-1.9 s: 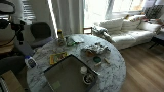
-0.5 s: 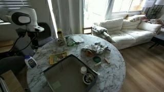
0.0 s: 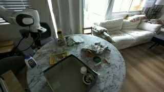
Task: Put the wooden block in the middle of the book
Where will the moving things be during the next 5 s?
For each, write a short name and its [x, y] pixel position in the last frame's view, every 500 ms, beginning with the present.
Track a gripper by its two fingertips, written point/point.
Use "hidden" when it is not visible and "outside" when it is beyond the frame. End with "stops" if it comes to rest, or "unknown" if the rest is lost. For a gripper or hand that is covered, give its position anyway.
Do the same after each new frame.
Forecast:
gray open box: [70, 76] [70, 76] [70, 76] [70, 76] [70, 76] [70, 76] [70, 76] [70, 76] [71, 76] [73, 77] [73, 78]
filled white bowl: [88, 79] [88, 79] [88, 79] [88, 79] [88, 79] [88, 79] [88, 79] [88, 79] [89, 80] [90, 81] [90, 82]
gripper: [39, 49]/[37, 45] [45, 53]/[42, 50] [48, 54]/[46, 52] [52, 55]/[49, 54] [54, 54]/[52, 55] [55, 54]/[53, 55] [58, 51]/[56, 54] [58, 51]/[57, 54] [61, 54]/[61, 57] [68, 59]/[68, 60] [67, 53]/[66, 53]

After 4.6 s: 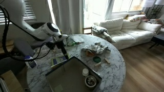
gripper: [68, 58]/[68, 59] [66, 52]/[66, 52] [61, 48]/[59, 48] [58, 48]/[54, 47] [58, 47]/[53, 47] [58, 47]/[51, 48] [55, 47]/[48, 49] [56, 47]/[49, 49] [57, 47]/[51, 49] [57, 47]/[50, 49] [57, 48]/[54, 50]

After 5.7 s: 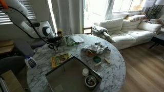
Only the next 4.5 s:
small wooden block: [56, 50] [55, 52] [53, 53] [53, 54] [54, 54] [55, 54] [56, 54] [56, 54] hidden hidden
gripper: [58, 50]/[56, 51] [56, 52]/[54, 52] [55, 54]/[53, 54] [54, 54]/[52, 55] [56, 54]/[53, 54] [57, 54]/[54, 54] [57, 55]/[55, 56] [57, 55]/[55, 56] [59, 52]/[53, 54] [62, 46]/[54, 47]

